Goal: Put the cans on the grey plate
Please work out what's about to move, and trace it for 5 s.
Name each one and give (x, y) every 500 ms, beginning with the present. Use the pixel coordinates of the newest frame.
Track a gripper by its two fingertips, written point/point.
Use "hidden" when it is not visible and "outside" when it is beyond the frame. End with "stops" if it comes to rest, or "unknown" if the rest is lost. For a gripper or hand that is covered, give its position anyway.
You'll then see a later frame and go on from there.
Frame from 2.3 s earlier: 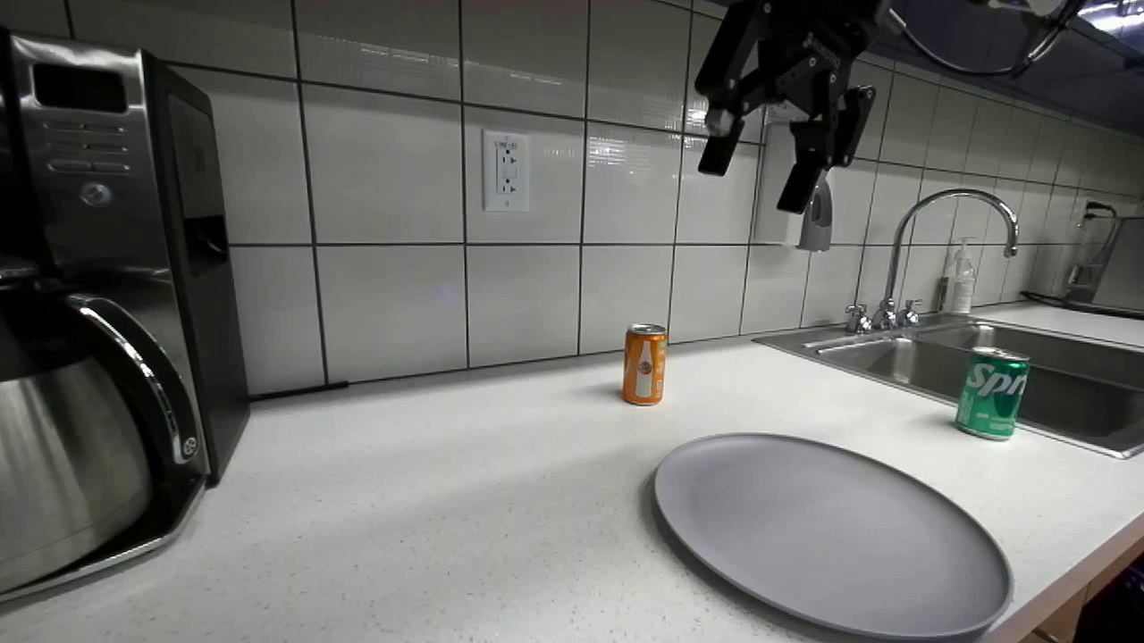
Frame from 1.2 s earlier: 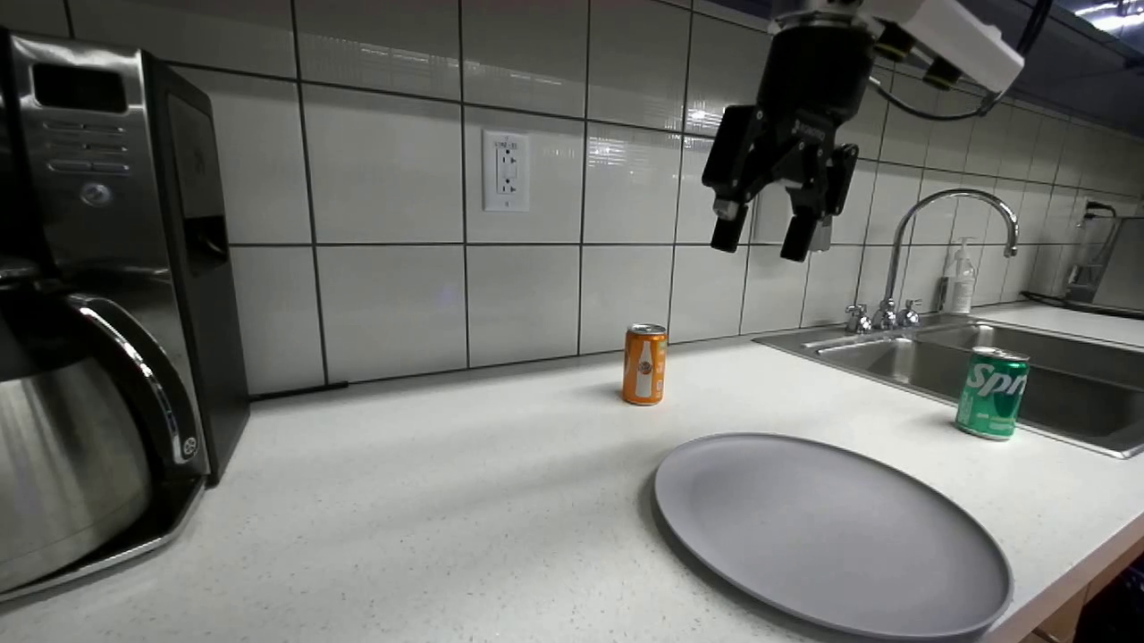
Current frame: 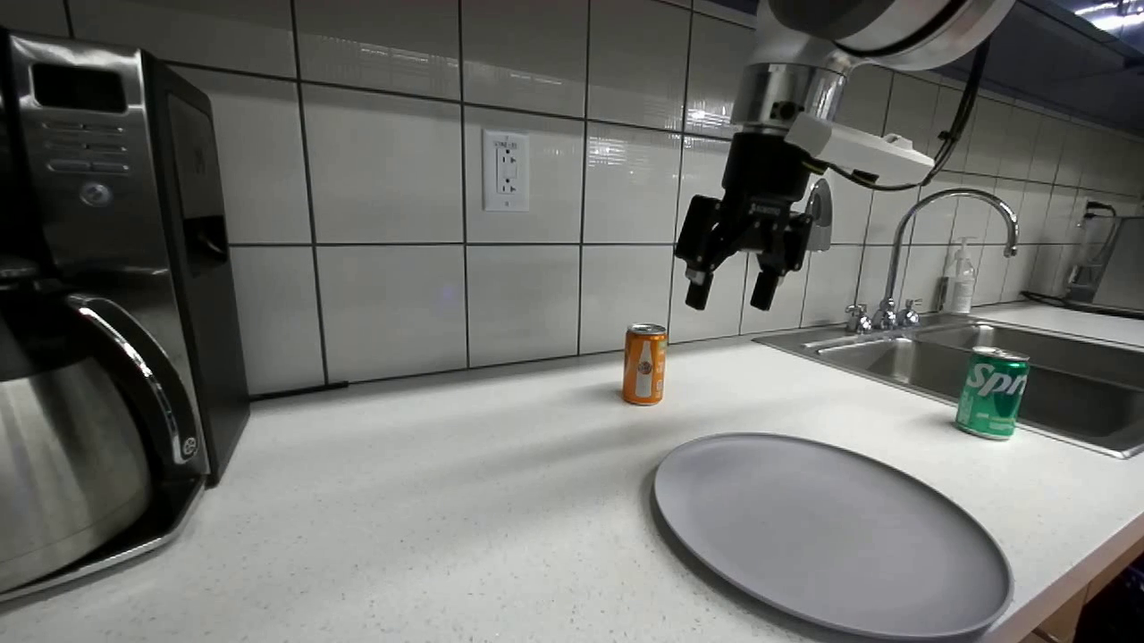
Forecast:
gripper: (755, 307)/(699, 309) (741, 323)/(686, 325) (725, 336)/(671, 339) (707, 341)/(654, 344) (693, 345)/(642, 348) (683, 344)/(633, 348) (680, 348)/(632, 354) (669, 350)/(622, 358) (662, 353)/(619, 361) (656, 357)/(625, 363) (642, 338)/(612, 344)

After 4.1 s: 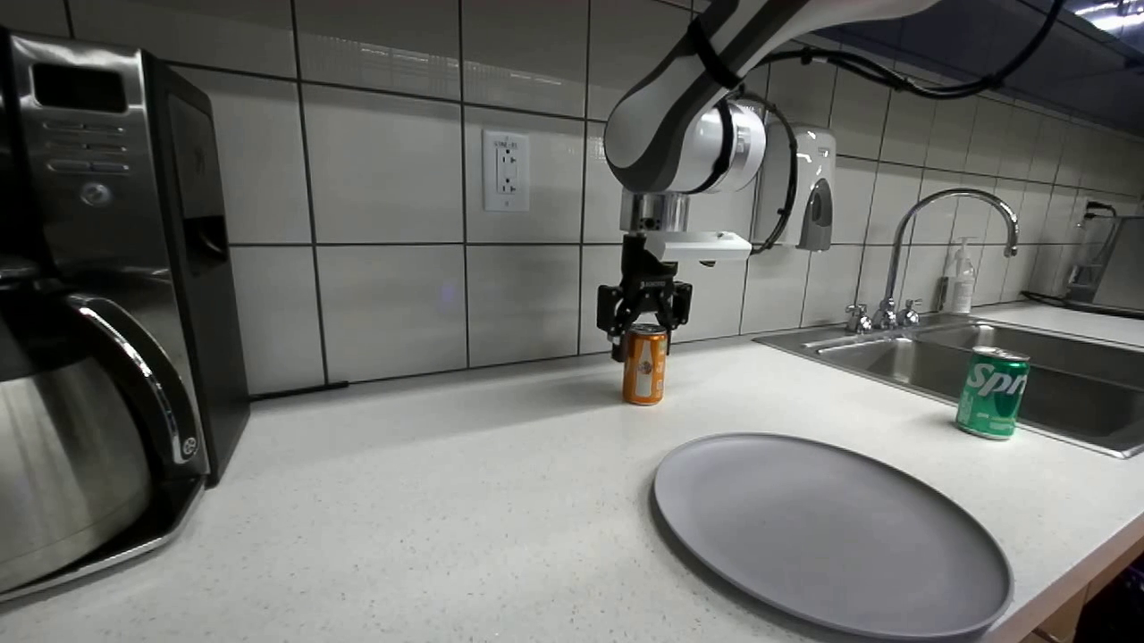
orange soda can: (643, 364) (636, 355) (626, 348) (605, 347) (598, 357) (616, 363) (647, 379) (685, 400) (720, 422) (745, 447) (748, 457)
gripper: (660, 354)/(621, 362) (656, 356)/(625, 362) (639, 335)/(608, 342) (620, 337)/(586, 344) (613, 348)/(574, 357) (632, 352)/(589, 362) (663, 360)/(616, 372) (708, 386)/(661, 402) (739, 404)/(691, 421) (763, 427)/(716, 444) (777, 413)/(705, 433)

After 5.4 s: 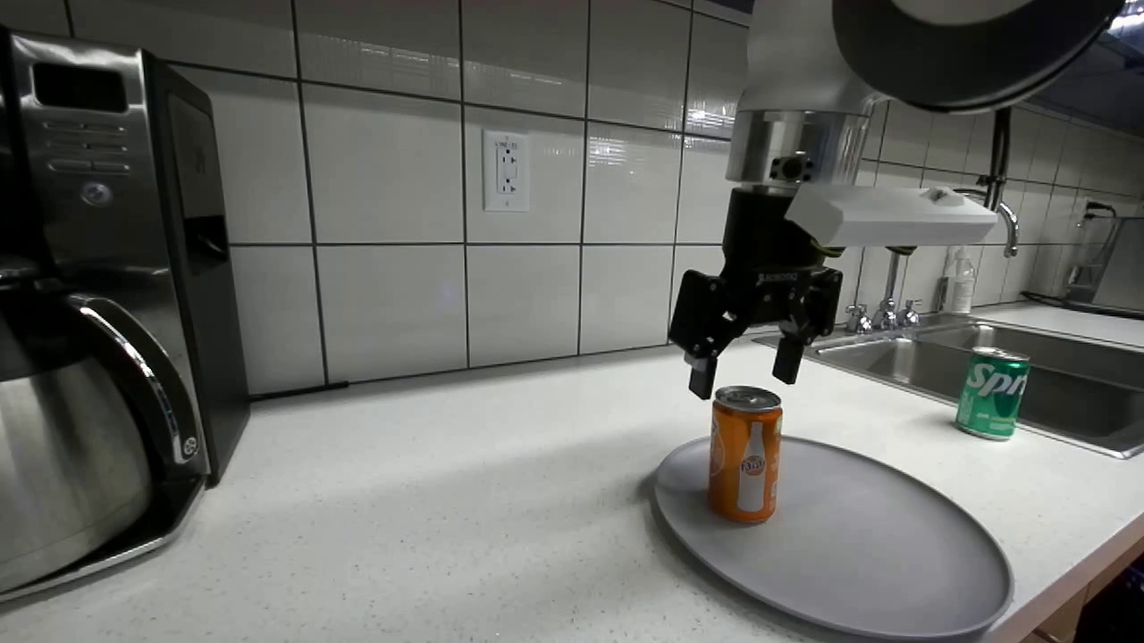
gripper: (776, 379)/(703, 396) (801, 328)/(725, 334) (845, 308)/(767, 308) (907, 311)/(824, 307) (970, 312)/(883, 303) (1025, 319)/(934, 305) (1057, 333)/(962, 316) (1049, 331)/(956, 312) (1048, 330)/(956, 312) (1047, 334)/(955, 316) (1025, 337)/(935, 320)

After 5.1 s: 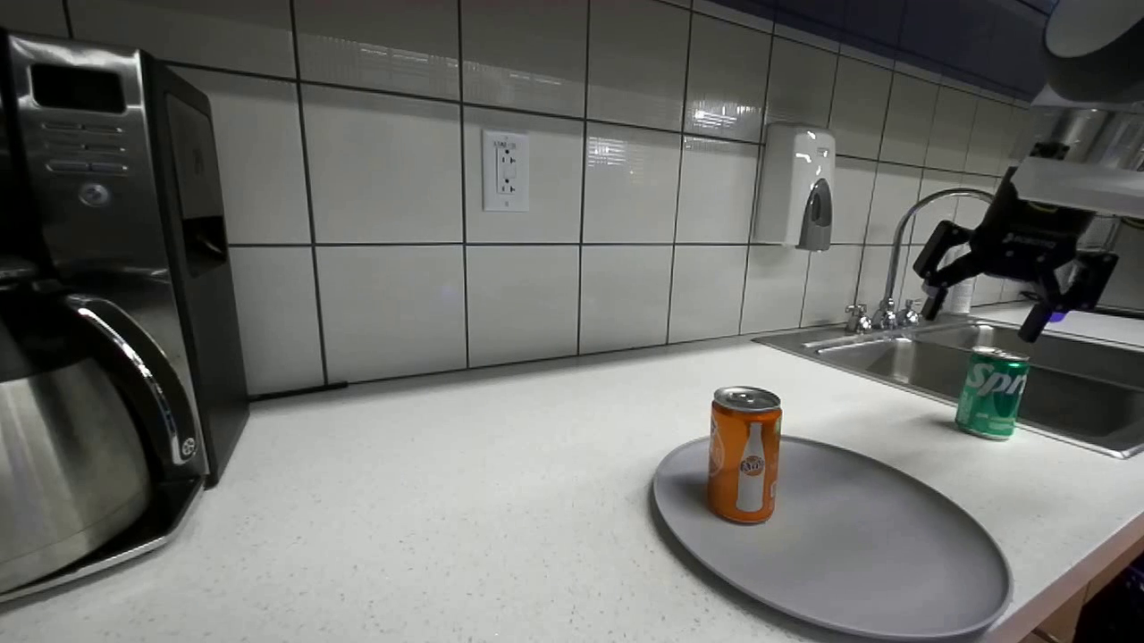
green Sprite can: (992, 393) (992, 393) (992, 393) (992, 393) (992, 393) (992, 393) (992, 393) (987, 393) (981, 391) (968, 369) (933, 359)
gripper: (1022, 338)/(932, 320) (1007, 348)/(920, 331) (1016, 362)/(928, 344) (1032, 373)/(942, 352) (1050, 377)/(958, 354) (1047, 378)/(957, 356) (1038, 381)/(951, 360) (1025, 386)/(955, 368) (1017, 385)/(959, 370) (1002, 367)/(946, 353) (964, 357)/(910, 344)

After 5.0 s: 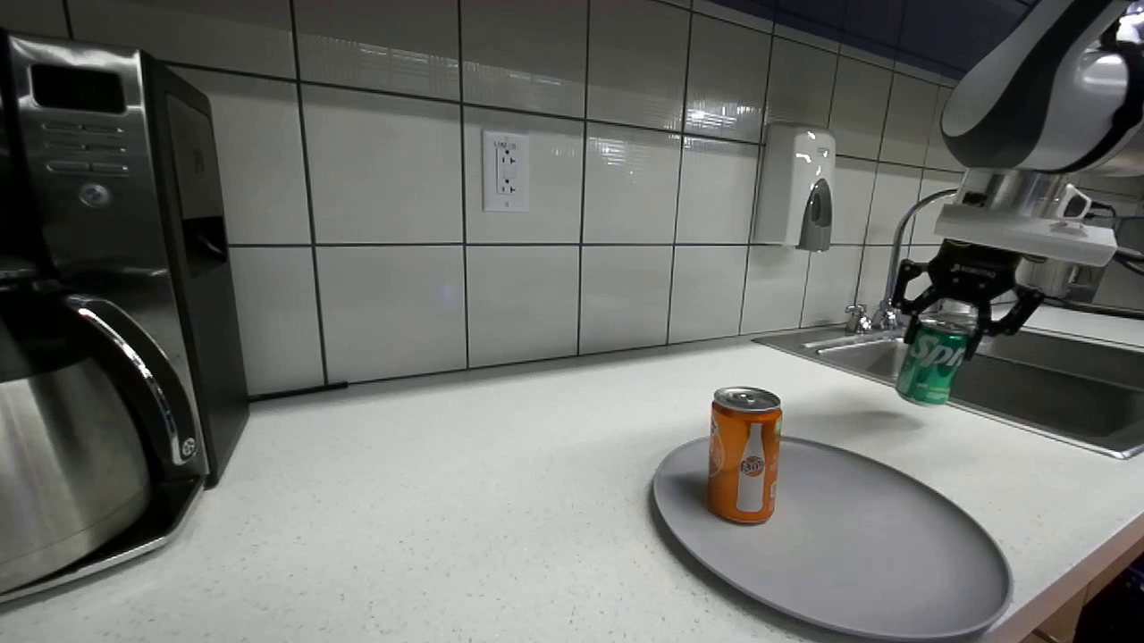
green Sprite can: (933, 359) (903, 359) (884, 360) (868, 362) (859, 366) (853, 372) (847, 377) (831, 383) (820, 389) (813, 400) (810, 413)
gripper: (964, 357)/(910, 344) (932, 356)/(880, 346) (906, 359)/(855, 350) (892, 358)/(841, 349) (890, 359)/(838, 351) (887, 363)/(835, 356) (878, 367)/(828, 362) (858, 368)/(809, 365) (841, 373)/(793, 372) (832, 383)/(786, 384) (828, 395)/(783, 398)

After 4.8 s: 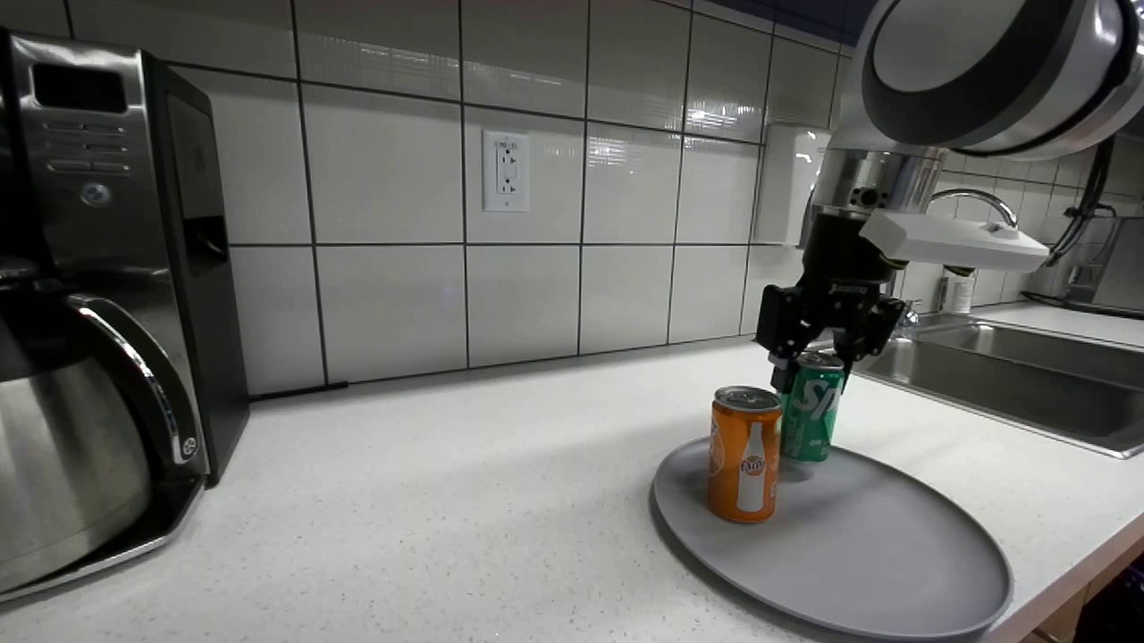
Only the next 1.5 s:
green Sprite can: (808, 405) (813, 424) stops
gripper: (828, 390)/(782, 392) (831, 404)/(786, 408) (844, 395)/(777, 400) (849, 366)/(782, 367)

